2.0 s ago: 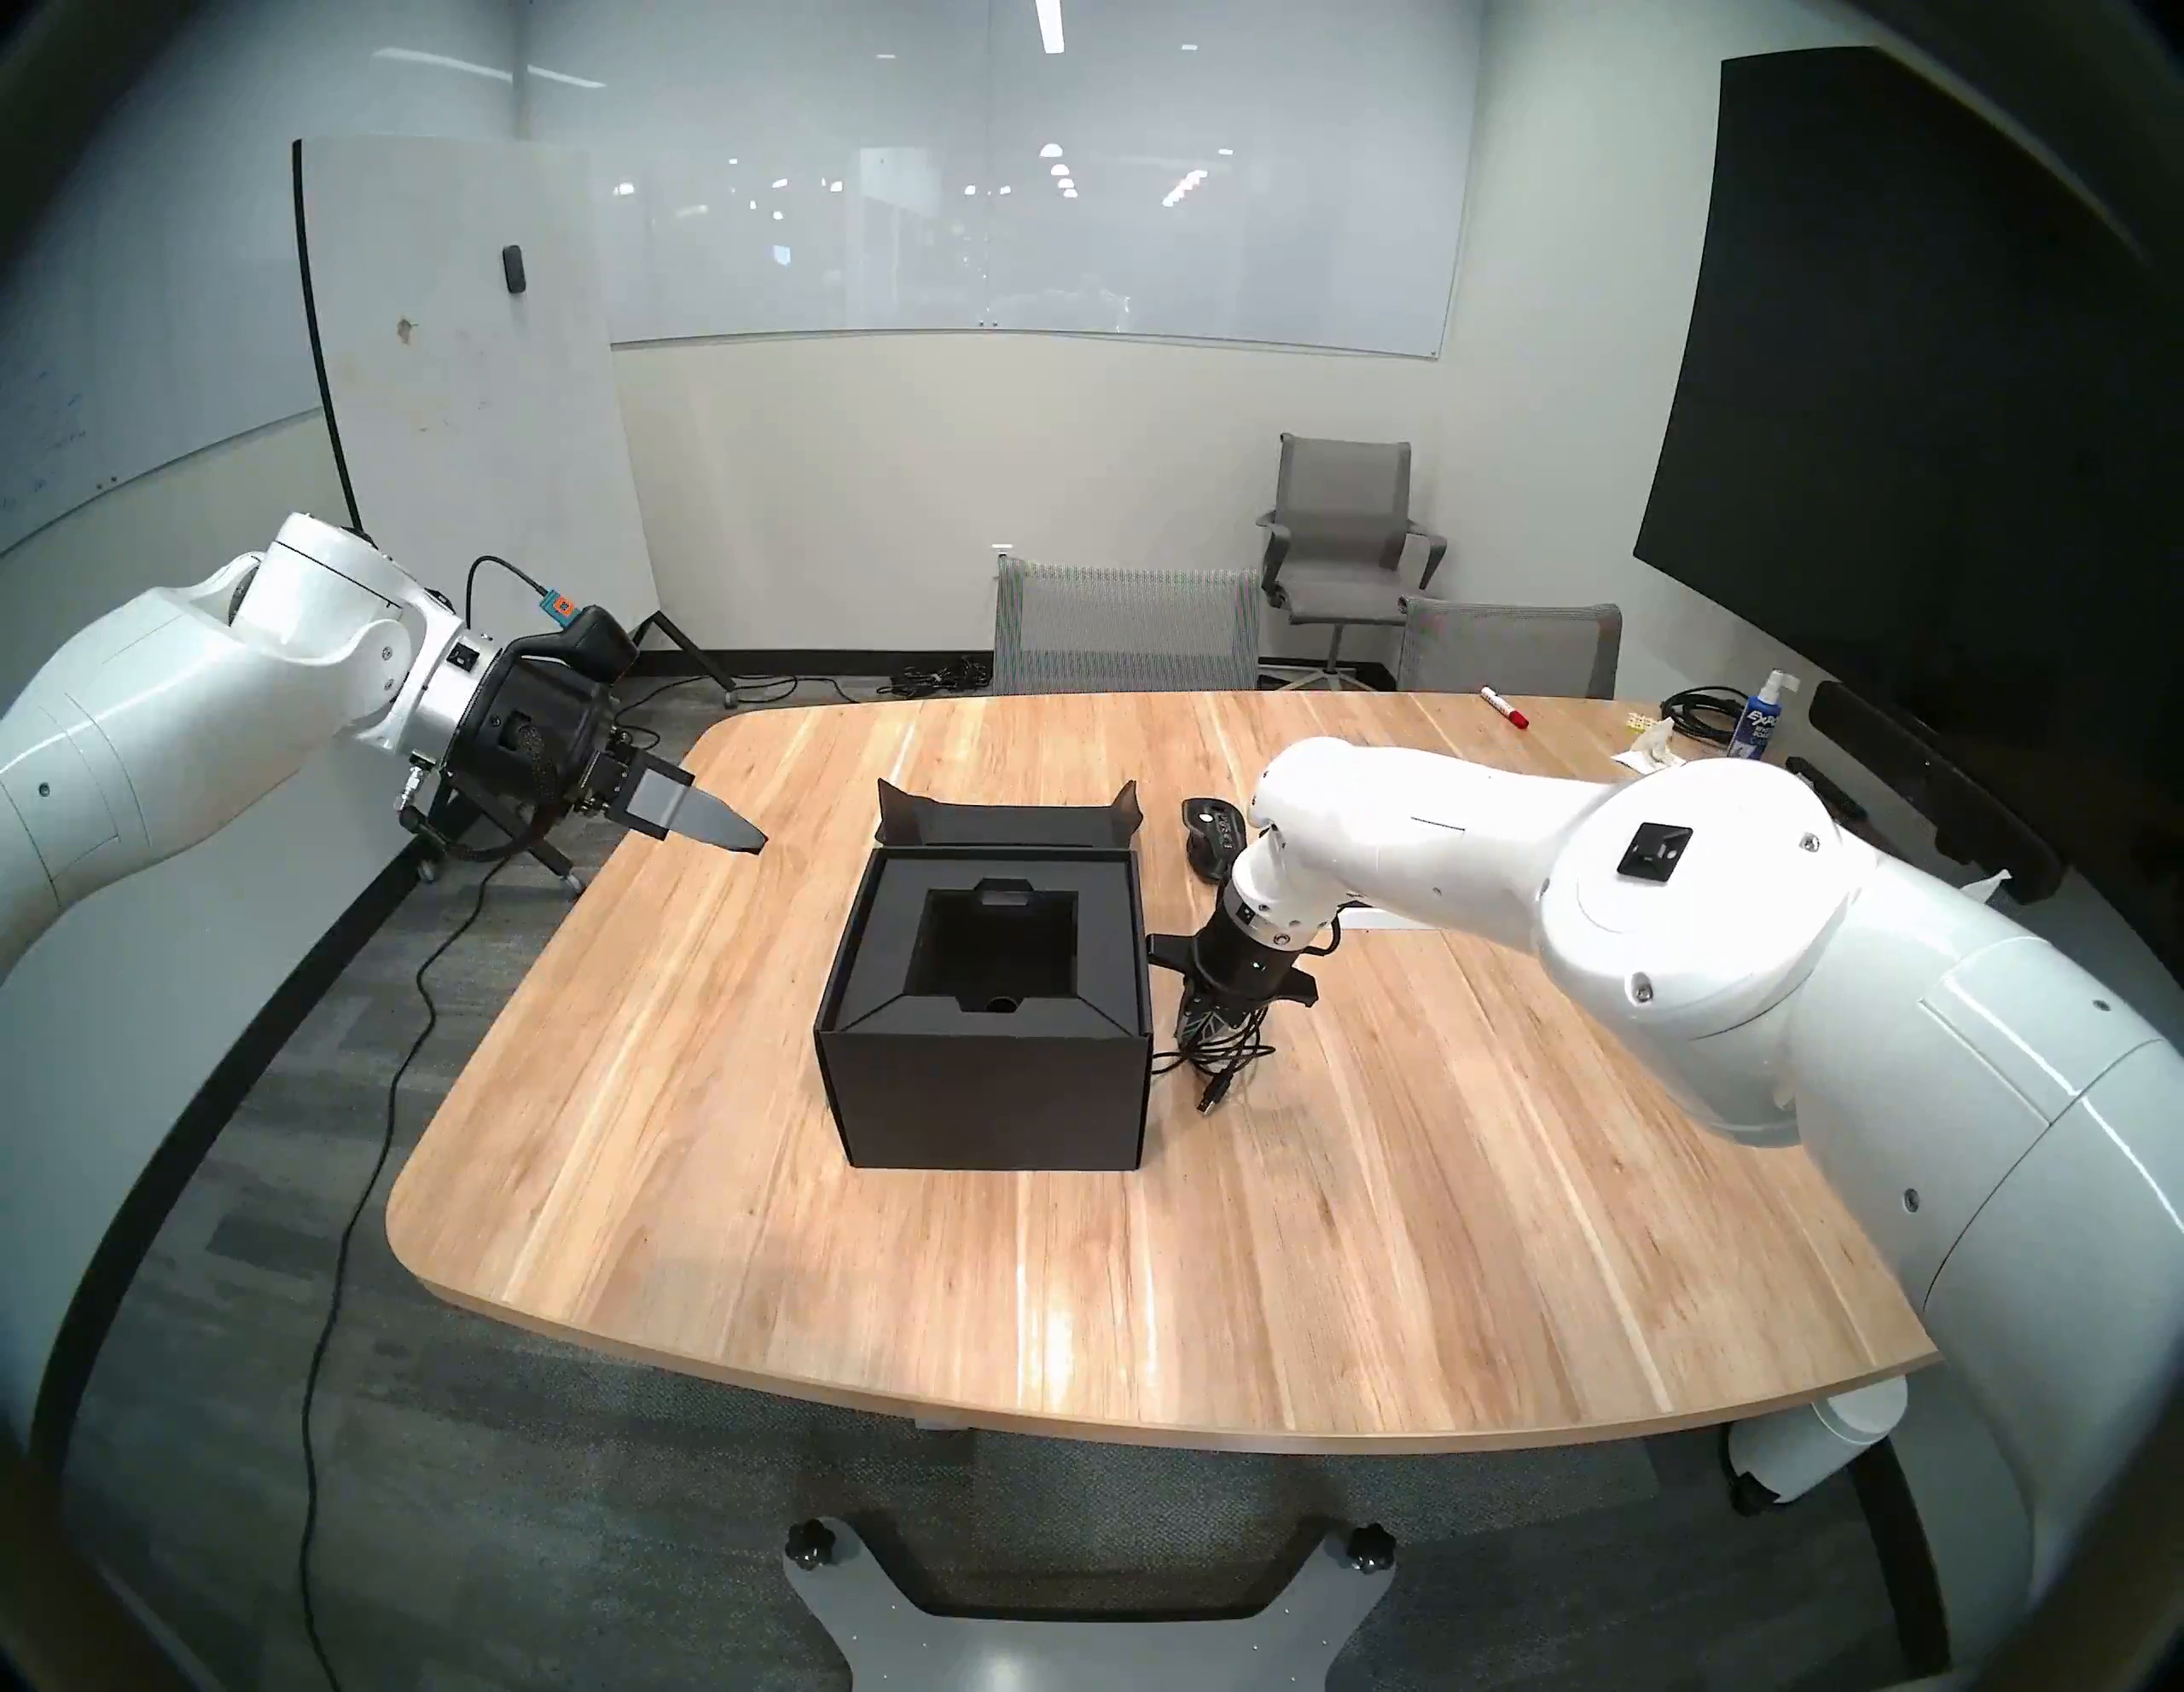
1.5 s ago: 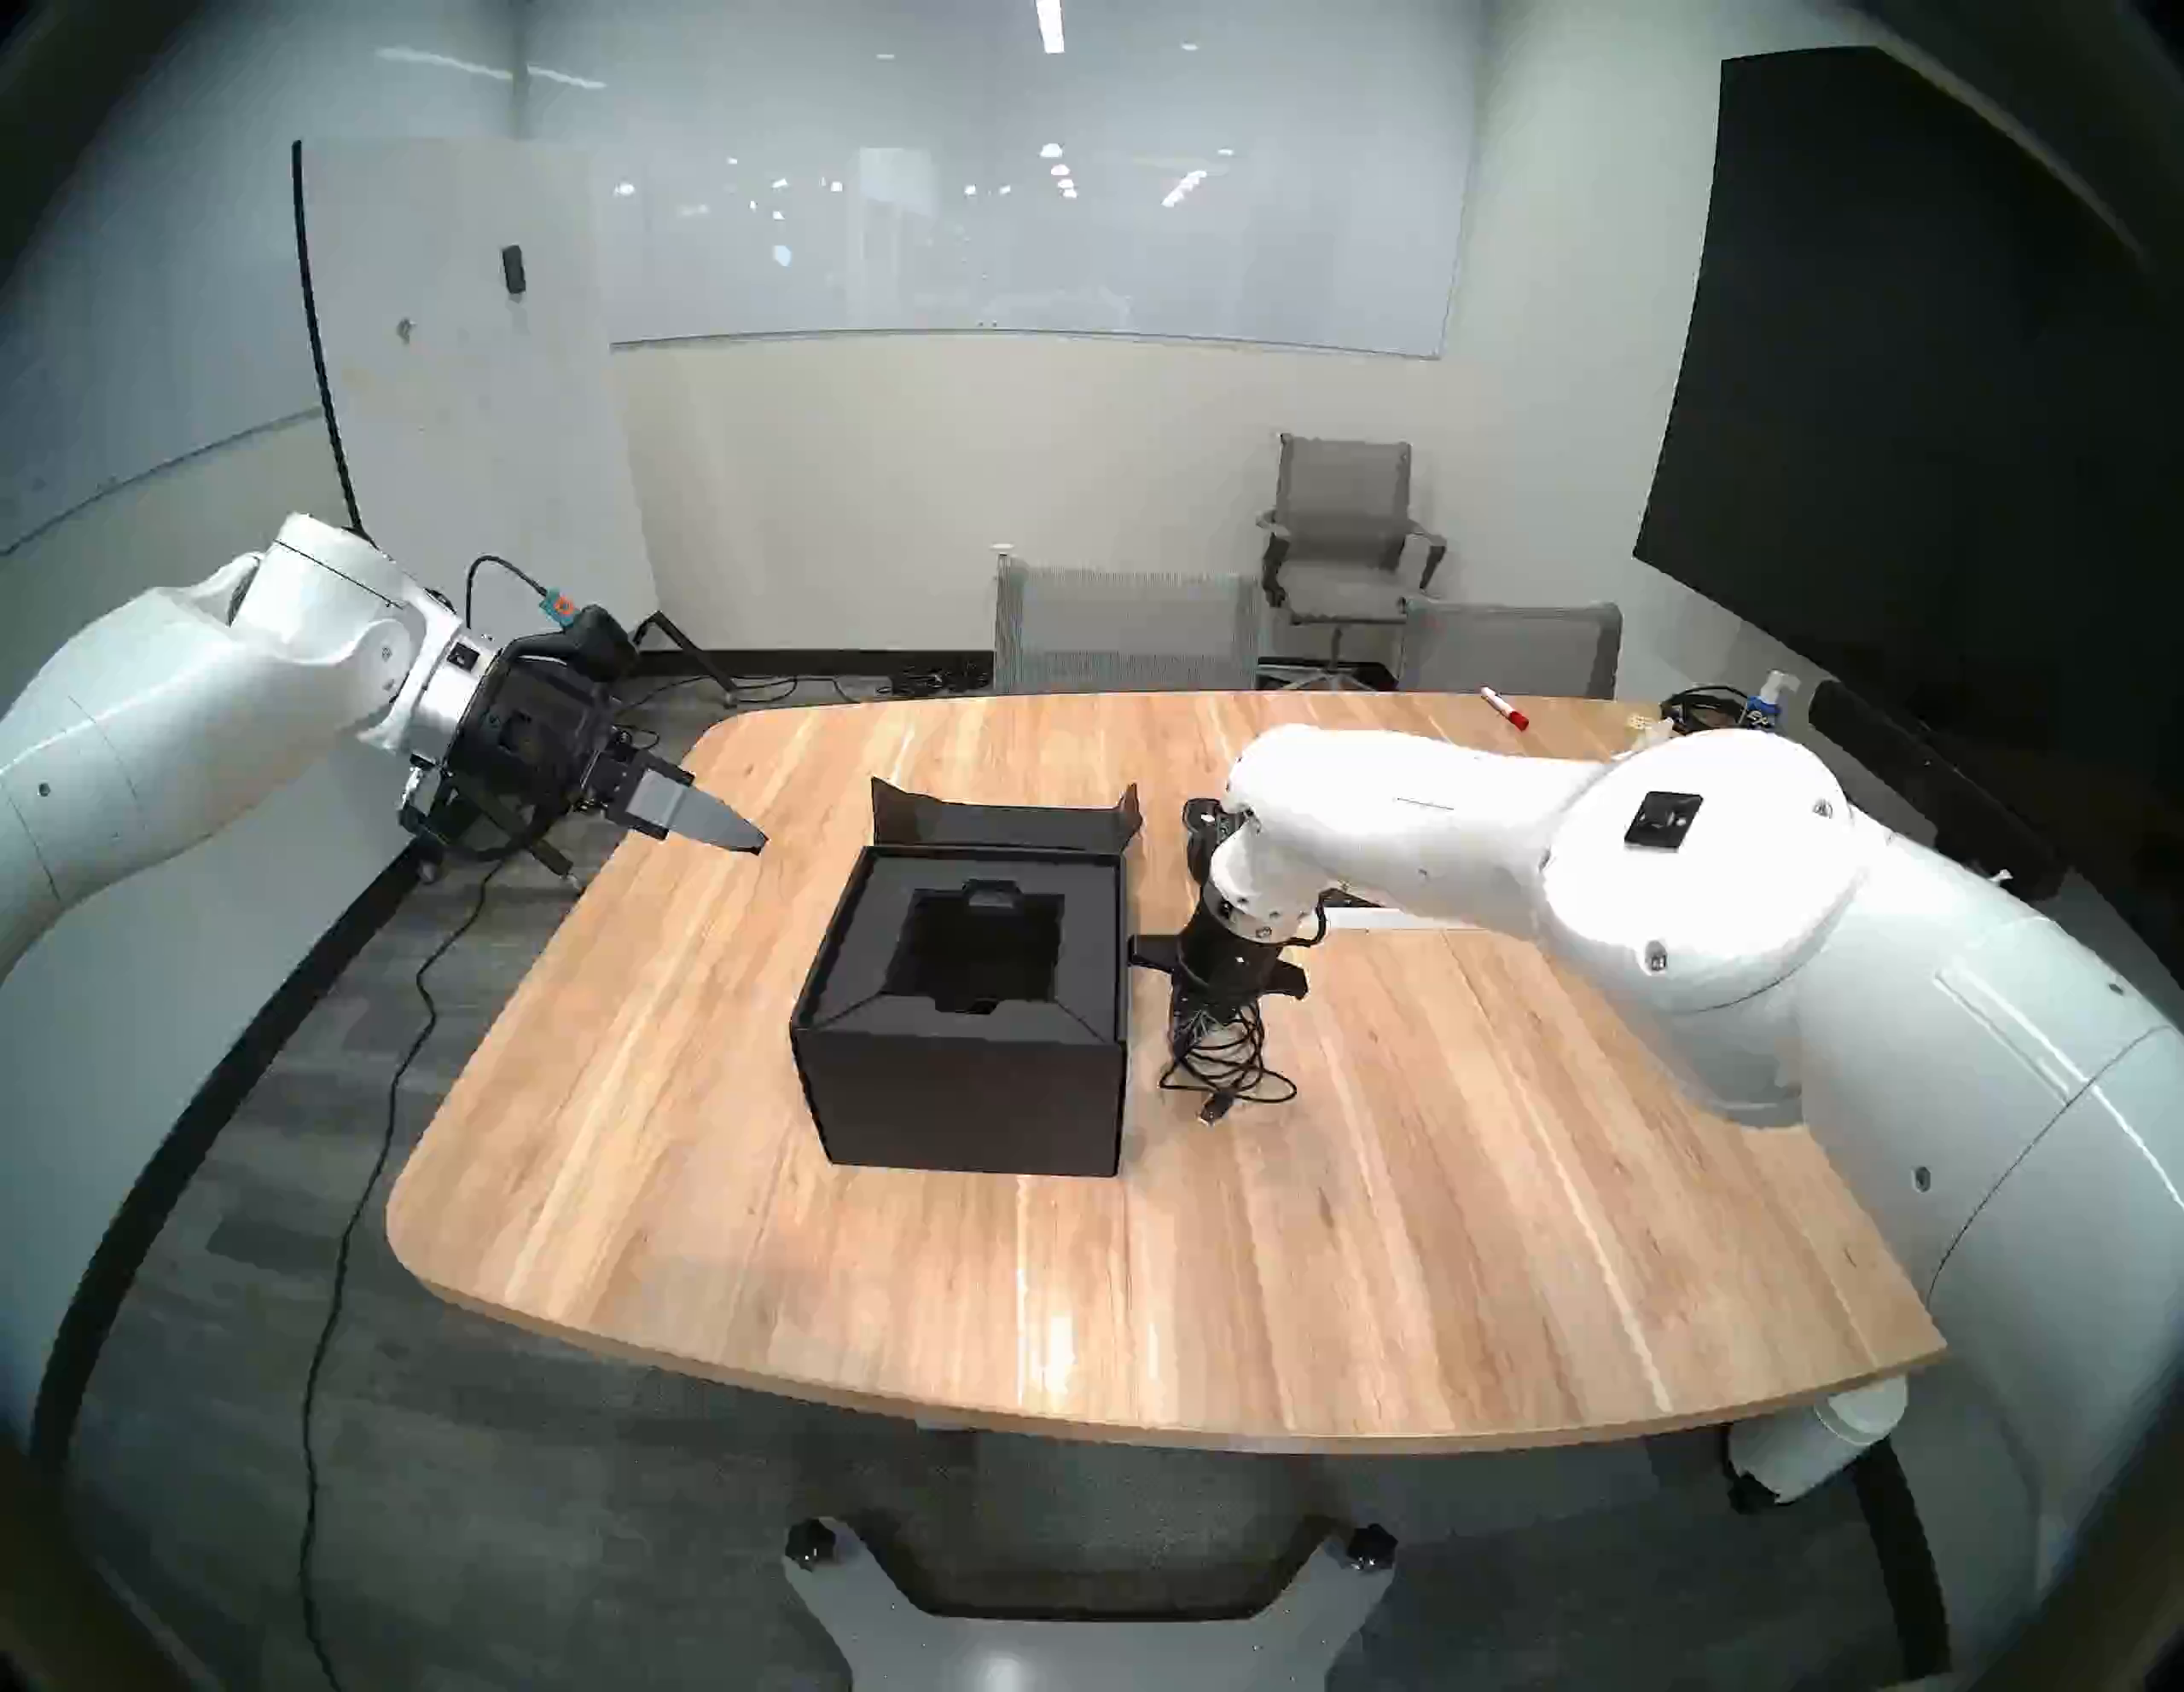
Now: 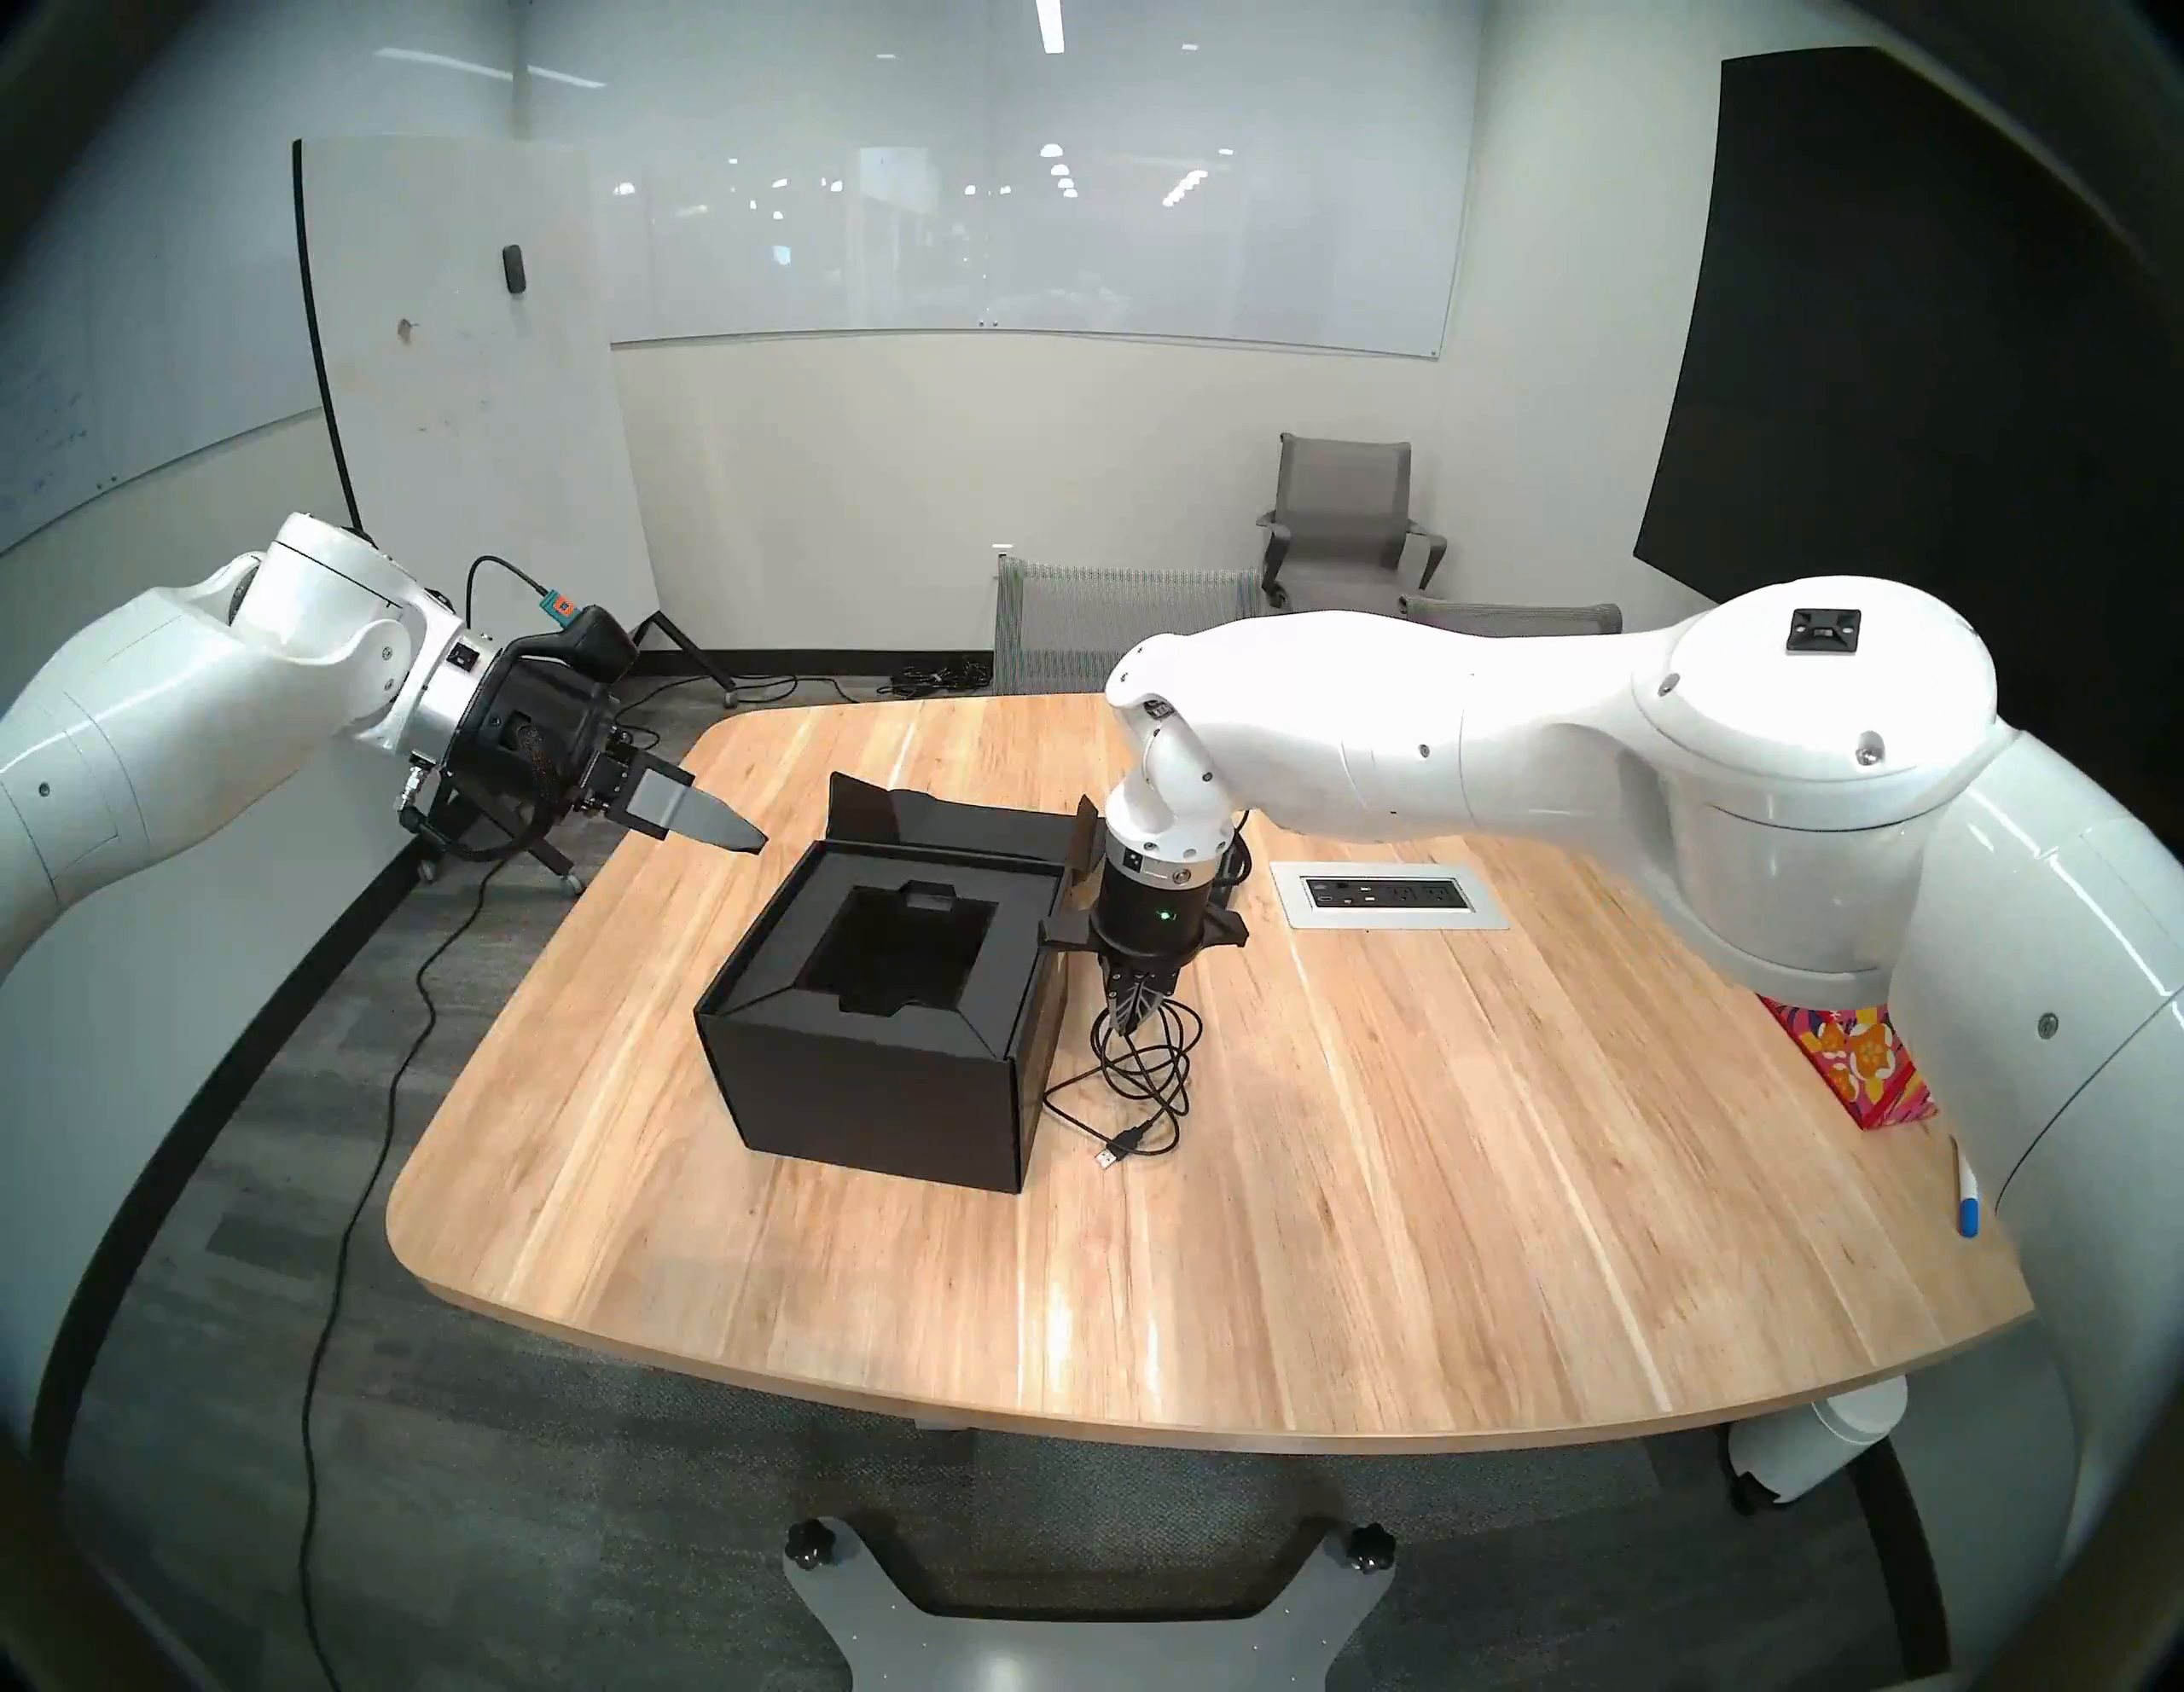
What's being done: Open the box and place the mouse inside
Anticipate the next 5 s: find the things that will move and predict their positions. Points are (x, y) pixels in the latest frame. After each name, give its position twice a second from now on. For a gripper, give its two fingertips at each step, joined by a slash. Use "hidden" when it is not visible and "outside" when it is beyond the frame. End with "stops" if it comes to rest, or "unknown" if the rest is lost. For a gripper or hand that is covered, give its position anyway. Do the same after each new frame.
black wired mouse: (1215, 856) (1207, 882) (1199, 908) (1191, 935) stops
coiled black mouse cable: (1133, 1068) (1148, 1100) (1163, 1131) (1177, 1163) stops
robot's right gripper: (1123, 1024)/(1120, 1024) (1152, 1094)/(1149, 1095) (1178, 1152)/(1175, 1152) (1182, 1179)/(1178, 1179) (1214, 1127)/(1210, 1127) (1282, 1087)/(1205, 1080) (1294, 1062)/(1190, 1050) (1260, 1039)/(1164, 1020) (1282, 1035)/(1187, 1021) (1316, 1016)/(1223, 1015) (1331, 974)/(1242, 983)

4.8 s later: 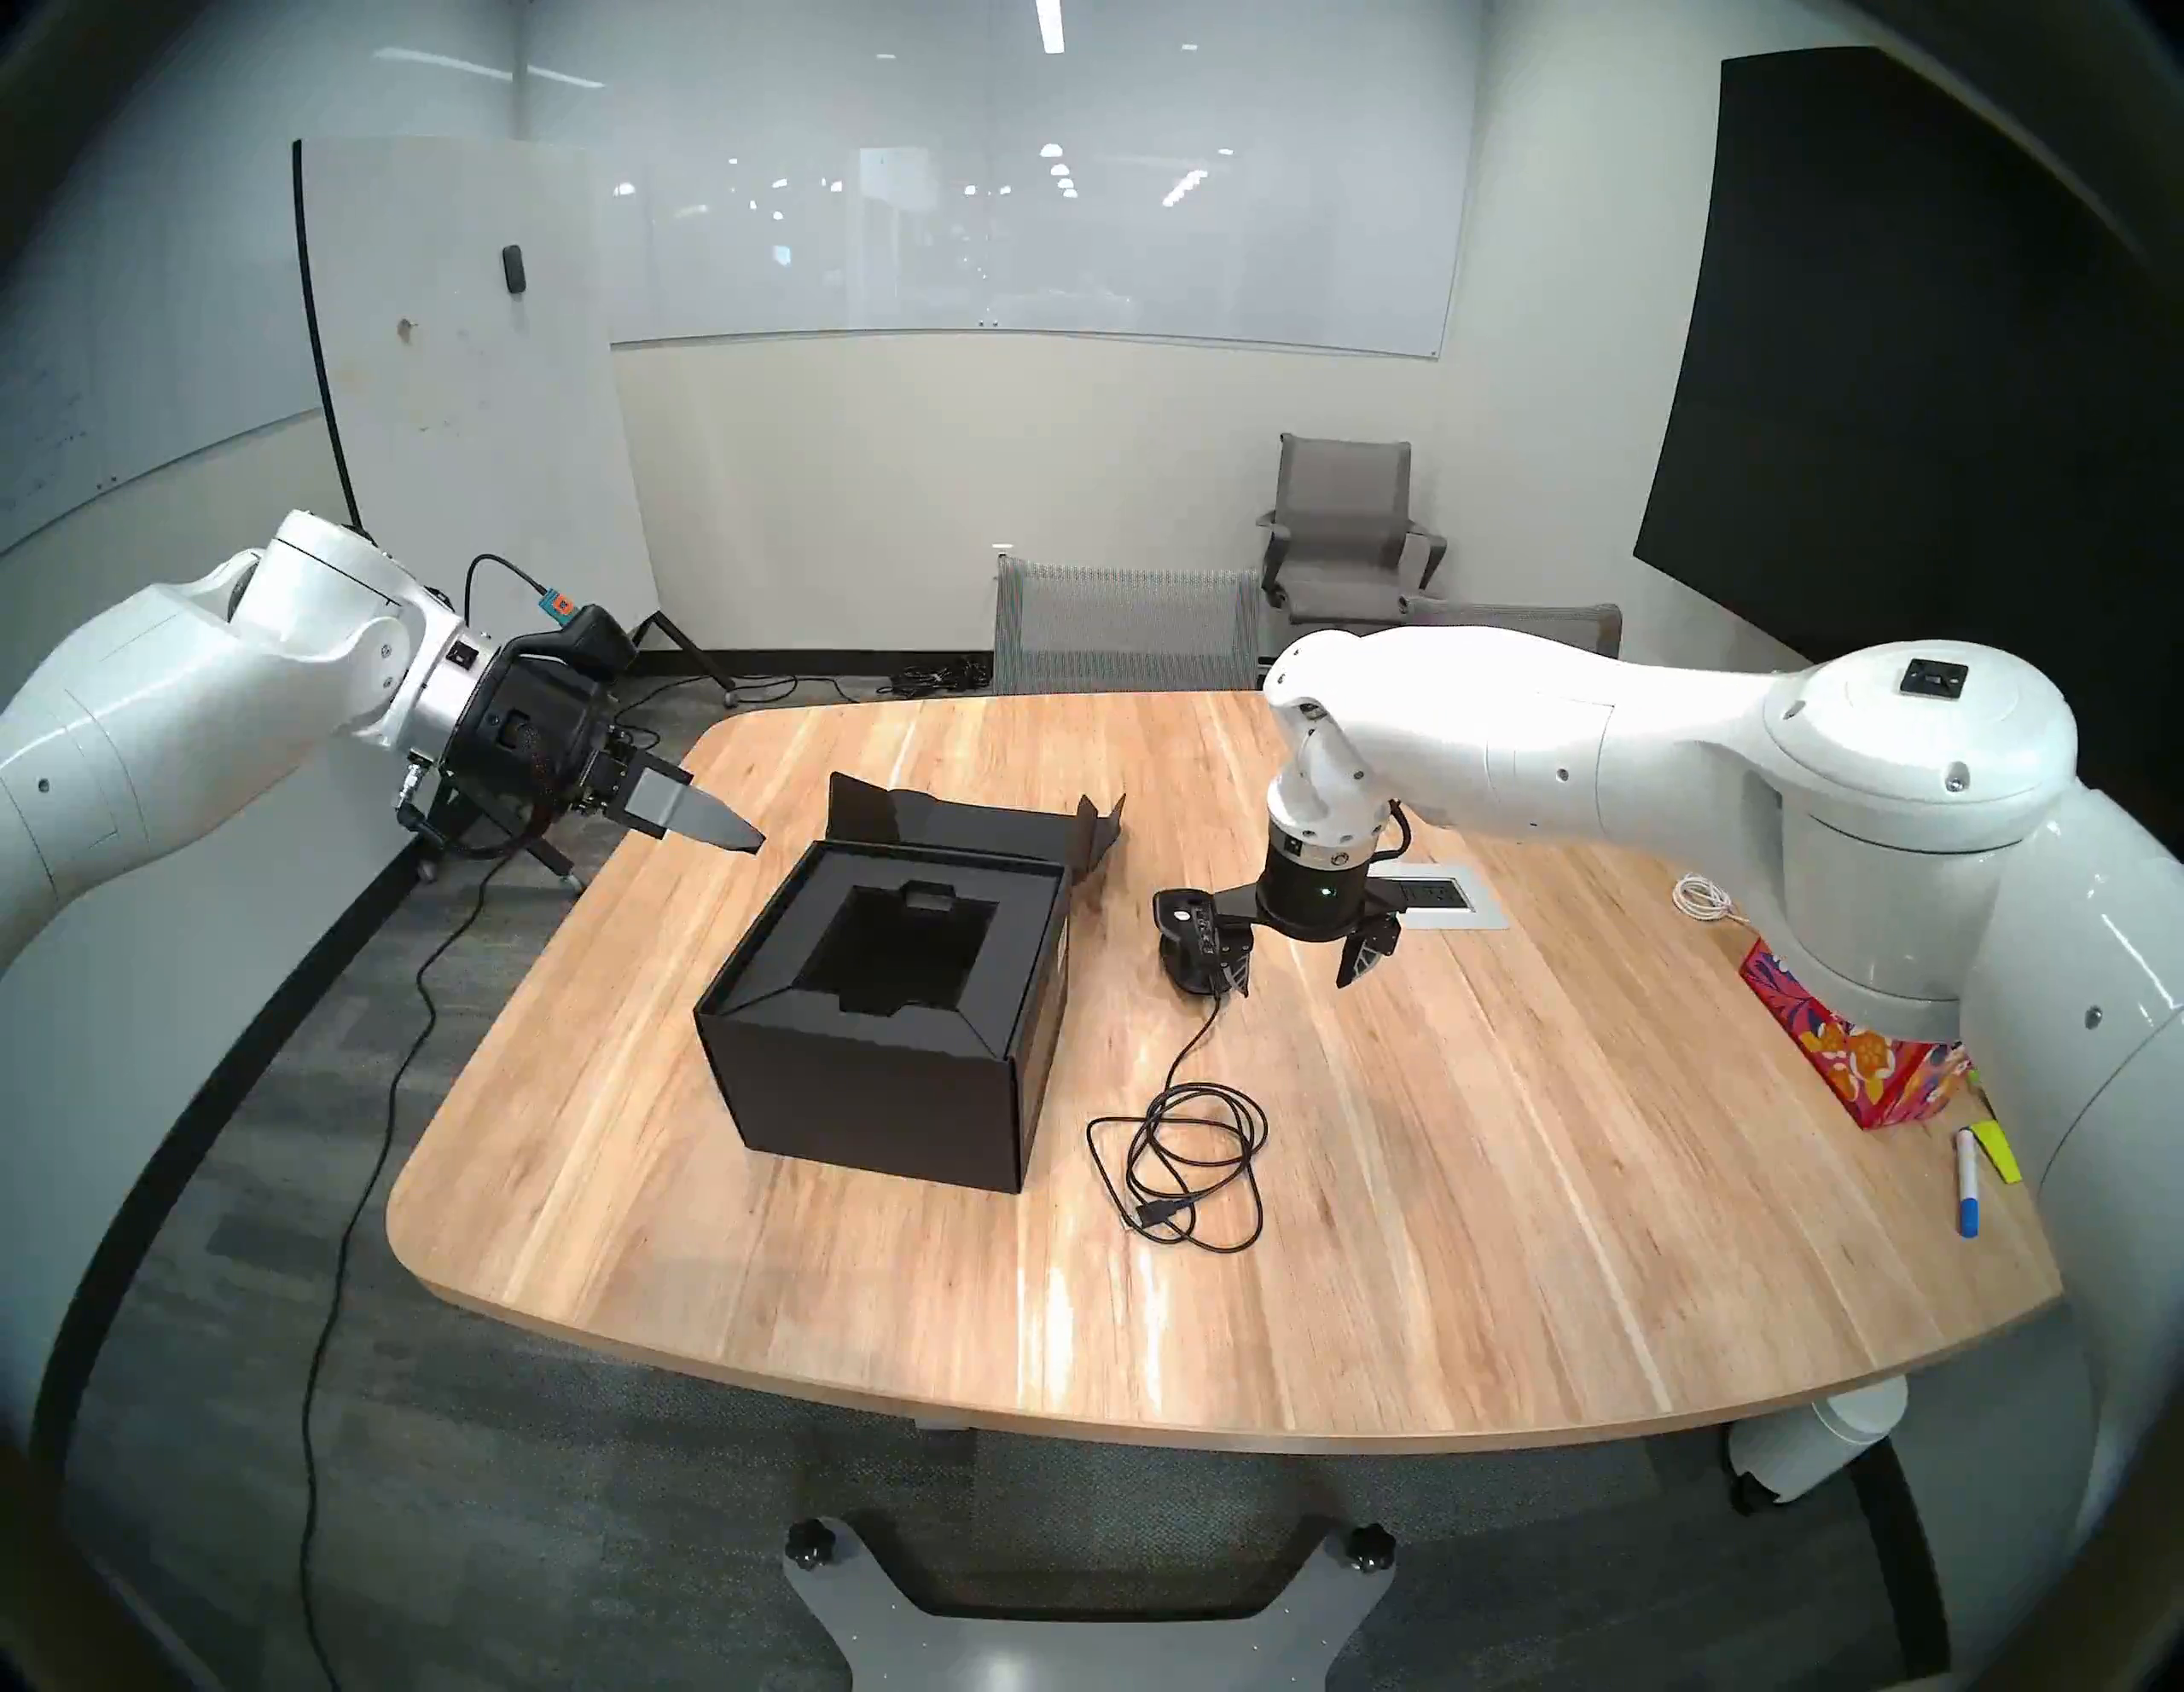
robot's right gripper: (1337, 987)/(1247, 994) (1318, 948)/(1232, 961) (1291, 919)/(1209, 936) (1271, 912)/(1193, 932) (1252, 908)/(1178, 930) (1241, 912)/(1169, 935) (1237, 921)/(1165, 943) (1233, 926)/(1161, 948) stops

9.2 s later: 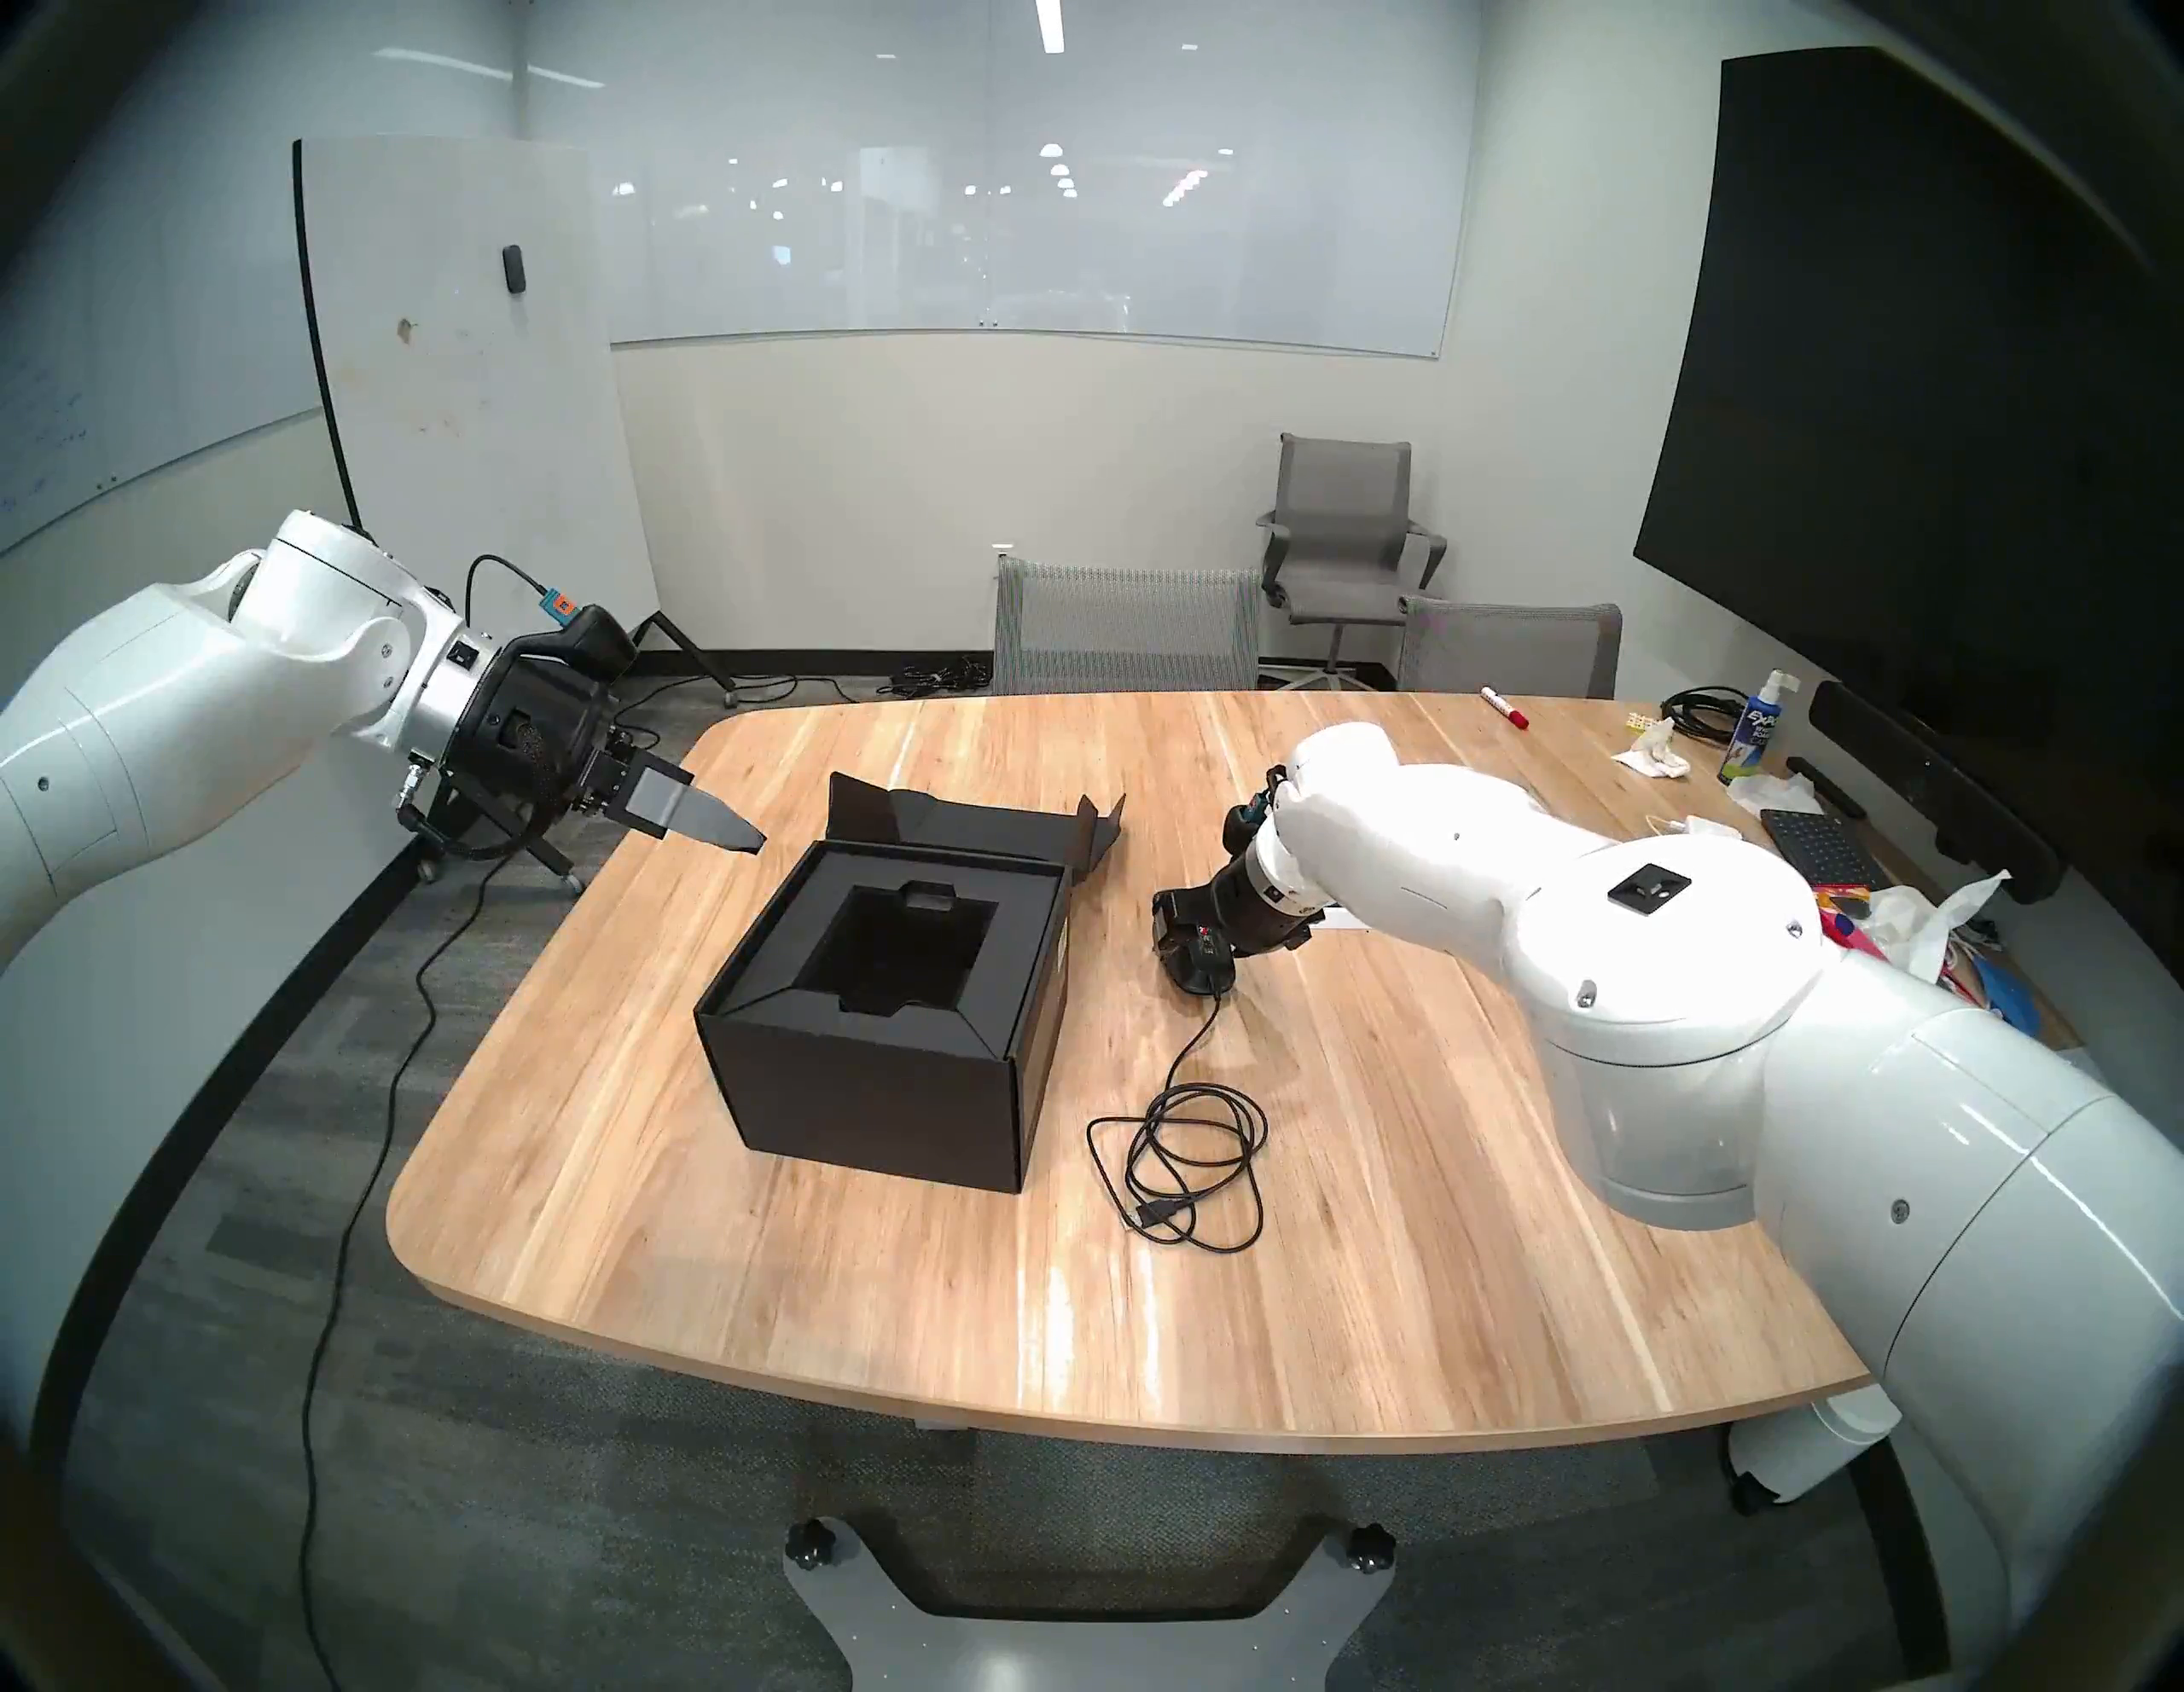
black wired mouse: (1194, 942) (1189, 942) (1184, 942) (1181, 939) (1186, 927) (1192, 913) (1193, 890) (1190, 862) (1183, 832) (1159, 796) (1132, 761)
coiled black mouse cable: (1181, 1156) (1181, 1156) (1181, 1156) (1181, 1154) (1182, 1148) (1184, 1142) (1186, 1127) (1189, 1108) (1190, 1087) (1183, 1061) (1175, 1038)
robot's right gripper: (1232, 954)/(1160, 954) (1230, 958)/(1158, 958) (1229, 963)/(1156, 963) (1208, 960)/(1178, 959) (1216, 962)/(1186, 963) (1225, 942)/(1196, 944) (1224, 909)/(1194, 912) (1228, 876)/(1199, 880) (1214, 854)/(1187, 859) (1186, 810)/(1158, 818) (1168, 774)/(1140, 784)

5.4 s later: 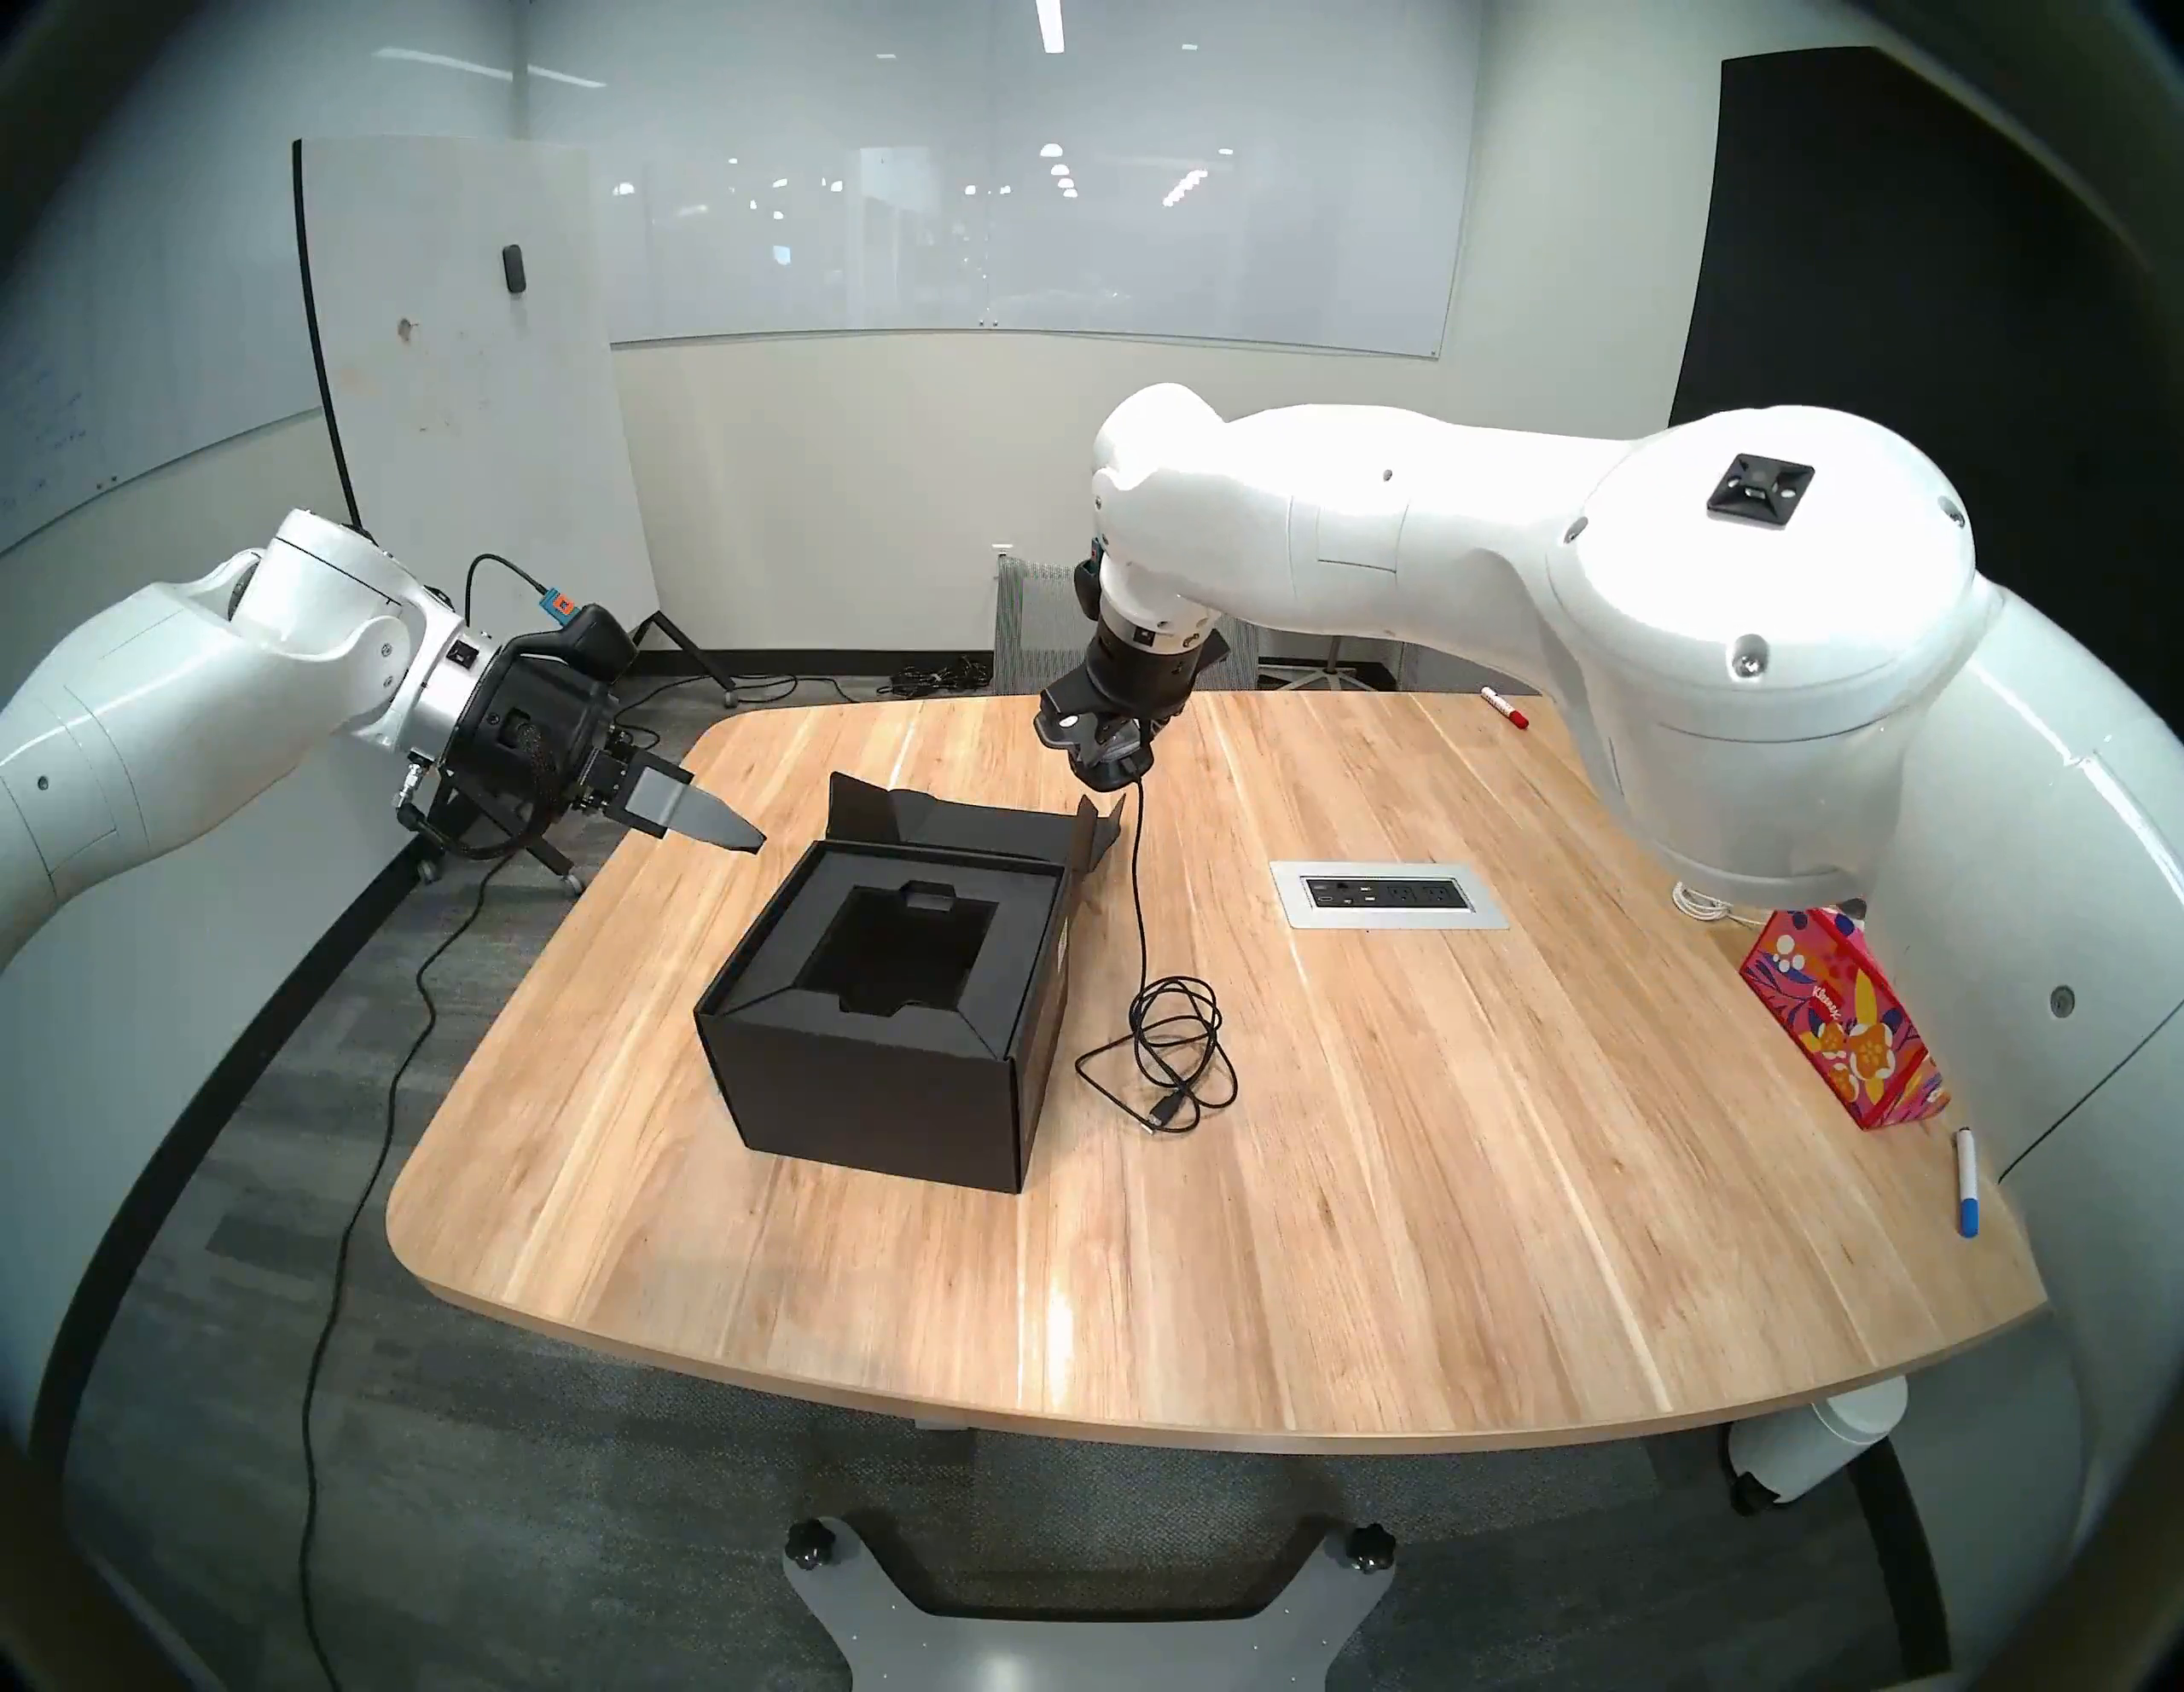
black wired mouse: (1102, 737) (1044, 716) (990, 722) (949, 737) (922, 758) (912, 788) (909, 796) (885, 833) (891, 853) (894, 846) (894, 877)
coiled black mouse cable: (1164, 1030) (1130, 1023) (1115, 1020) (1113, 1020) (1113, 1021) (1113, 1027) (1112, 1031) (1108, 1050) (1102, 1064) stops
robot's right gripper: (1141, 748)/(1112, 760) (1081, 723)/(1051, 734) (1020, 725)/(989, 736) (980, 742)/(949, 753) (953, 762)/(921, 771) (942, 803)/(910, 812) (944, 804)/(911, 811) (904, 842)/(868, 848) (913, 866)/(876, 873) (919, 853)/(881, 860) (917, 884)/(878, 889)

